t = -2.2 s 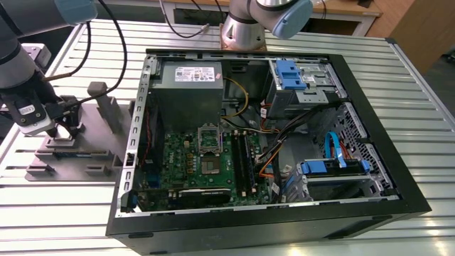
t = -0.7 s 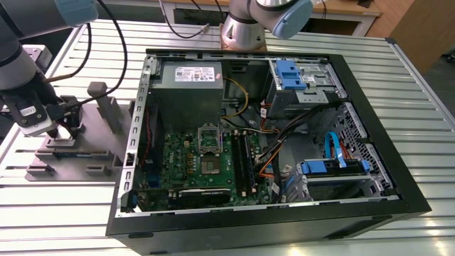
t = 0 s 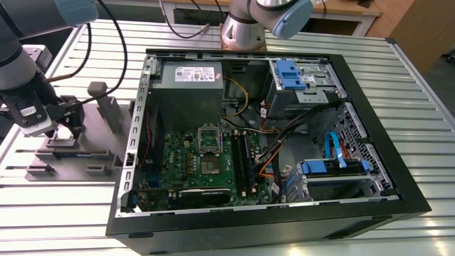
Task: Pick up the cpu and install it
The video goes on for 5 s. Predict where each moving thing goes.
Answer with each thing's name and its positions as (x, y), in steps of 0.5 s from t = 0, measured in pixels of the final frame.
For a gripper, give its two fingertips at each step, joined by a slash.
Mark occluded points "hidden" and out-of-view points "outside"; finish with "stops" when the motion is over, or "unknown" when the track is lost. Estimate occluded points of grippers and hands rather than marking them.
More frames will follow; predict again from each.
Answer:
square silver CPU chip: (63, 134) (63, 134) (63, 134) (63, 134) (63, 134) (63, 134) (63, 134) (62, 133) (60, 129) (56, 126) (51, 120)
gripper: (80, 141)/(57, 142) (80, 140)/(57, 142) (80, 140)/(57, 141) (80, 140)/(57, 141) (80, 140)/(57, 142) (78, 141)/(60, 142) (78, 141)/(60, 142) (76, 140)/(59, 140) (74, 137)/(56, 138) (71, 133)/(52, 134) (66, 127)/(47, 128)

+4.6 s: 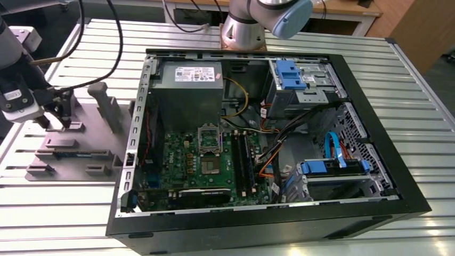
square silver CPU chip: (55, 125) (49, 119) (43, 111) (37, 104) (30, 96) (23, 87) (19, 82) (14, 76) (11, 73) (13, 73) (19, 73)
gripper: (70, 132)/(51, 133) (65, 126)/(46, 127) (60, 119)/(39, 120) (53, 112)/(32, 113) (47, 104)/(25, 105) (41, 96)/(17, 97) (34, 88)/(10, 89) (29, 82)/(4, 83) (29, 82)/(3, 82) (30, 82)/(5, 82) (35, 82)/(10, 82)

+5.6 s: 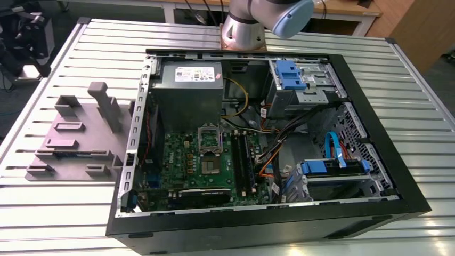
square silver CPU chip: (30, 73) (41, 74) (51, 74) (61, 74) (69, 74) (74, 75) (76, 75) (77, 75) (79, 75) (82, 75) (87, 75)
gripper: (47, 82)/(22, 82) (57, 82)/(33, 82) (67, 82)/(43, 83) (77, 82)/(53, 83) (85, 82)/(61, 83) (91, 82)/(68, 83) (92, 82)/(68, 83) (92, 82)/(68, 83) (94, 82)/(70, 83) (97, 82)/(74, 83) (102, 82)/(79, 83)

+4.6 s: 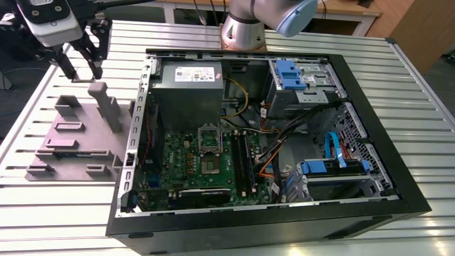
square silver CPU chip: (83, 75) (88, 75) (93, 75) (97, 75) (102, 76) (106, 76) (110, 76) (114, 76) (118, 76) (121, 76) (124, 76)
gripper: (98, 82)/(75, 83) (103, 82)/(80, 83) (107, 82)/(84, 83) (112, 82)/(88, 83) (116, 82)/(93, 83) (120, 82)/(97, 83) (124, 82)/(101, 83) (128, 82)/(105, 83) (132, 82)/(109, 83) (135, 82)/(112, 83) (138, 82)/(116, 83)

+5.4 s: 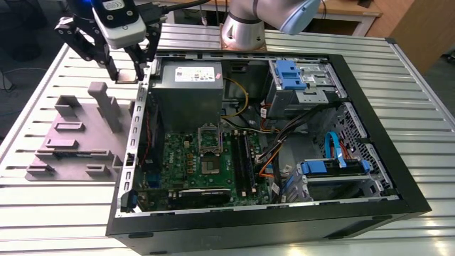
square silver CPU chip: (127, 76) (127, 76) (128, 76) (129, 76) (130, 76) (131, 76) (132, 77) (133, 77) (134, 77) (136, 77) (138, 77)
gripper: (140, 82)/(118, 83) (141, 82)/(118, 83) (141, 82)/(118, 83) (142, 82)/(119, 83) (143, 82)/(121, 83) (145, 82)/(122, 83) (146, 82)/(123, 83) (146, 82)/(124, 83) (148, 82)/(125, 83) (149, 82)/(127, 83) (151, 82)/(129, 83)

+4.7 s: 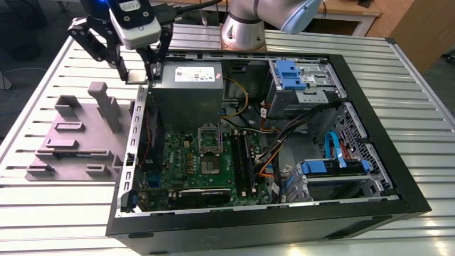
square silver CPU chip: (136, 77) (138, 77) (140, 77) (142, 77) (144, 77) (145, 78) (146, 78) (146, 78) (146, 78) (150, 78) (153, 79)
gripper: (150, 82)/(128, 83) (152, 82)/(130, 83) (154, 82)/(132, 83) (156, 82)/(133, 83) (157, 82)/(135, 83) (159, 82)/(136, 83) (159, 83)/(136, 84) (159, 83)/(137, 84) (159, 83)/(137, 84) (162, 83)/(140, 84) (165, 84)/(143, 84)

